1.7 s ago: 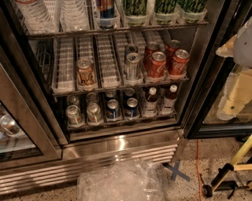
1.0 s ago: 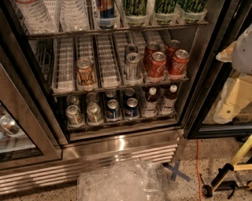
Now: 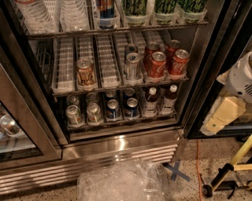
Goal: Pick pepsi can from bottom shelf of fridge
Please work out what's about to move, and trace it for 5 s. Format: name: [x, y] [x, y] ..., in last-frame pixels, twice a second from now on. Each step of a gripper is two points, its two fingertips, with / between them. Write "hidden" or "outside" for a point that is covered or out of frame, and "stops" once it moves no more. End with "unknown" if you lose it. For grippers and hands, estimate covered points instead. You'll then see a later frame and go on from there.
robot gripper: [203, 132]/[217, 78] [182, 138]/[201, 91] [167, 137]/[190, 94] [155, 131]/[181, 92] [144, 126]/[172, 90] [128, 125]/[159, 96] [112, 126]/[145, 101] [99, 128]/[135, 107] [94, 132]/[132, 114] [98, 122]/[139, 108] [100, 119]/[141, 107]

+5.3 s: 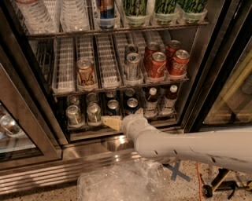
robot gripper: [102, 119]/[141, 109] [104, 118]/[143, 110] [106, 119]/[143, 111] [109, 120]/[143, 113] [115, 120]/[142, 116] [118, 118]/[140, 116] [120, 115]/[141, 113] [122, 112]/[142, 110] [123, 109]/[143, 108] [122, 106]/[142, 105] [123, 105]/[142, 104]

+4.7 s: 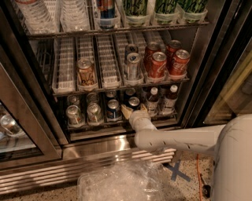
blue pepsi can: [133, 108] [133, 107] [134, 107] [133, 107] [132, 106] [132, 105] [136, 103] [146, 106] [150, 110] [148, 110] [146, 111]
blue pepsi can: [130, 98] [130, 98] [130, 98] [129, 98] [129, 99] hidden hidden [132, 109] stops
robot gripper: [122, 106]/[142, 104] [123, 105]/[142, 104] [125, 104]/[143, 104] [125, 104]/[143, 104] [124, 103]/[141, 103] [123, 103]/[142, 102] [128, 100]/[145, 101] [138, 102]/[154, 104] [143, 105]/[158, 107] [140, 106]/[156, 107] [136, 110]/[155, 108]

